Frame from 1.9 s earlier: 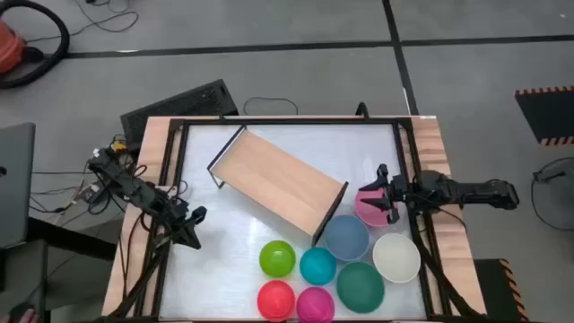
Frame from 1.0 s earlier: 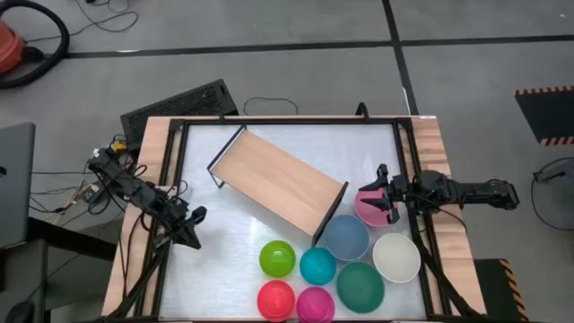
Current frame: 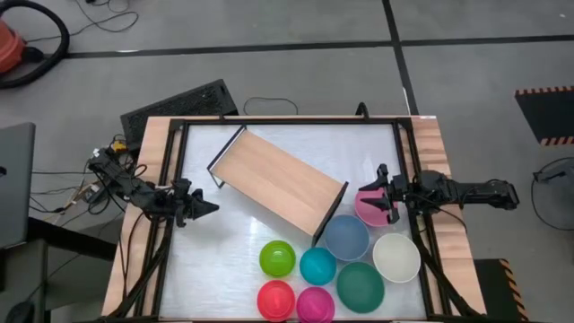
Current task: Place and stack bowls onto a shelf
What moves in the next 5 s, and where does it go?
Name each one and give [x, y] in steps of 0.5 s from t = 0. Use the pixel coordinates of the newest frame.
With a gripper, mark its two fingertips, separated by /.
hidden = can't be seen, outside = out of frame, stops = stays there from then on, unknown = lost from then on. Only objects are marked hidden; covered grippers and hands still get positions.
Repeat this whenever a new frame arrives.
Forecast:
robot's left gripper: [219, 209]/[219, 209] [216, 198]/[216, 198] [204, 175]/[201, 177] [202, 173]/[199, 174] [193, 163]/[187, 166] [206, 169]/[199, 184] [203, 157]/[199, 173] [204, 159]/[201, 176] [214, 184]/[213, 200] [235, 234]/[242, 248] [267, 252]/[276, 263]
robot's right gripper: [360, 200]/[358, 190] [361, 202]/[358, 192] [360, 201]/[358, 191] [363, 192]/[360, 189] [410, 168]/[399, 163] [397, 164]/[402, 160] [388, 187]/[398, 176] [384, 193]/[394, 183] [370, 194]/[379, 184] stops

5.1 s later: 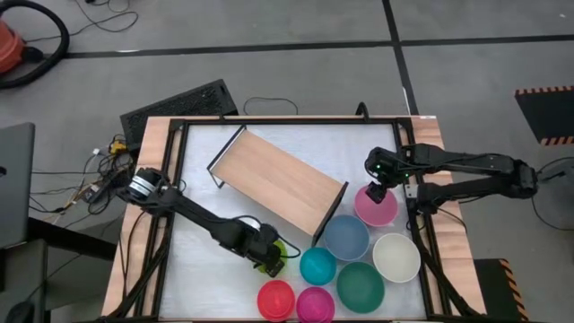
lime green bowl: [269, 257] [267, 257] [267, 258] [268, 261] [269, 248] [258, 209] [247, 170] [242, 155] stops
robot's left gripper: [266, 252]/[276, 262] [274, 257]/[281, 267] [256, 241]/[263, 252] [257, 247]/[259, 249] [262, 240]/[262, 240] [238, 166]/[238, 166] [232, 151]/[232, 151] [227, 143]/[234, 147] [238, 164]/[246, 174] [250, 239]/[255, 253] [274, 278]/[276, 292]

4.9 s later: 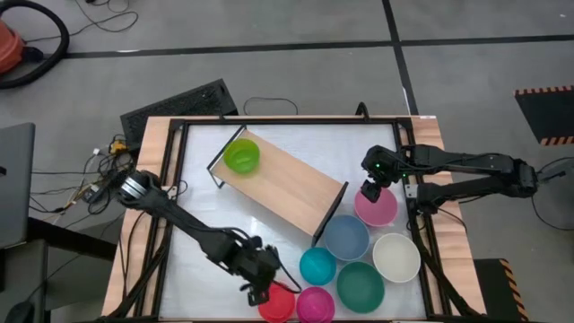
red bowl: [275, 301] [276, 303] [269, 299] [258, 239] [247, 179] [244, 148] [242, 153] stops
robot's left gripper: [268, 271]/[270, 286] [273, 284]/[275, 298] [265, 283]/[265, 283] [248, 204]/[248, 204] [227, 142]/[227, 142] [235, 144]/[235, 144] [233, 144]/[235, 145] [230, 134]/[238, 139] [251, 166]/[253, 178] [280, 214]/[286, 225] [300, 260]/[308, 269]
robot's right gripper: [361, 188]/[369, 177] [362, 189]/[370, 178] [362, 189]/[369, 178] [357, 186]/[364, 175] [355, 185]/[362, 174] [355, 180]/[364, 170] [356, 175]/[365, 166] [359, 177]/[368, 167] [366, 188]/[375, 178] stops

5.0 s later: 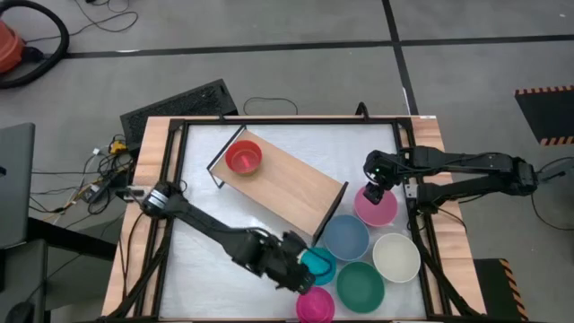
teal bowl: [317, 266] [320, 266] [323, 269] [326, 272] [328, 275] [330, 276] [291, 196] [267, 140] [243, 144] [243, 148] [242, 150]
magenta bowl: [315, 306] [315, 307] [318, 312] [322, 316] [326, 321] stops
robot's left gripper: [300, 260]/[308, 269] [300, 264]/[310, 269] [299, 261]/[310, 265] [303, 267]/[306, 269] [313, 267]/[313, 267] [315, 266]/[315, 266] [279, 200]/[279, 200] [249, 136]/[249, 136] [227, 141]/[227, 141] [229, 146]/[229, 146] [226, 145]/[230, 146]
robot's right gripper: [366, 190]/[374, 180] [362, 188]/[369, 177] [362, 189]/[369, 177] [361, 188]/[368, 177] [361, 188]/[368, 176] [362, 190]/[368, 178] [360, 189]/[366, 177] [358, 187]/[364, 174] [359, 181]/[366, 169] stops

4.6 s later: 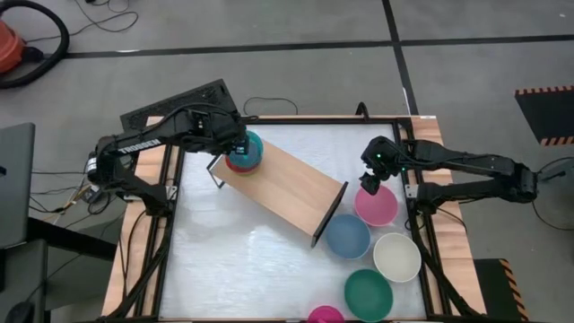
teal bowl: [243, 149] [242, 150] [242, 152] [241, 153] [242, 153] [246, 153] [250, 154] stops
robot's left gripper: [228, 145]/[228, 145] [225, 145]/[232, 146] [223, 145]/[232, 146] [232, 141]/[232, 141] [226, 143]/[226, 143] [233, 142]/[233, 142] [237, 154]/[237, 154] [262, 162]/[262, 162] [304, 249]/[304, 250] [327, 293]/[327, 302] [311, 281]/[313, 292]
robot's right gripper: [360, 179]/[367, 168] [358, 181]/[364, 169] [352, 168]/[358, 156] [352, 168]/[359, 156] [352, 168]/[359, 156] [352, 168]/[359, 156] [353, 168]/[358, 156] [355, 200]/[354, 186] [371, 230]/[365, 214] [372, 222]/[368, 206] [369, 217]/[368, 201]

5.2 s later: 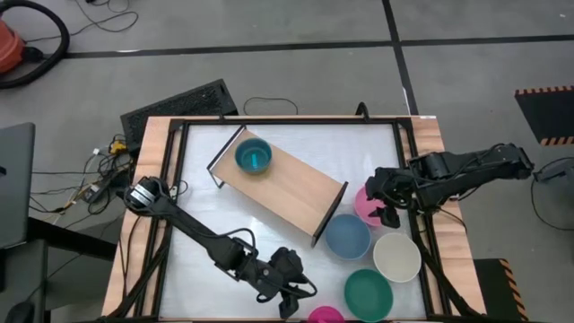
magenta bowl: [326, 321] [326, 321] [326, 321] [326, 321] [327, 316] [320, 301] [302, 271] [288, 238] [279, 217] [281, 215] [270, 191]
robot's left gripper: [308, 284]/[311, 295] [309, 286]/[311, 297] [307, 294]/[308, 305] [268, 274]/[270, 284] [259, 257]/[262, 267] [257, 251]/[261, 262] [260, 236]/[266, 244] [259, 219]/[265, 226] [265, 207]/[271, 212] [270, 200]/[270, 200] [267, 191]/[267, 191]
robot's right gripper: [368, 217]/[367, 201] [377, 263]/[369, 247] [354, 291]/[348, 271] [329, 308]/[324, 288] [327, 313]/[322, 294] [322, 286]/[322, 286] [296, 244]/[296, 244] [286, 208]/[287, 207] [283, 197]/[284, 197] [279, 201]/[281, 195] [283, 197]/[287, 178]

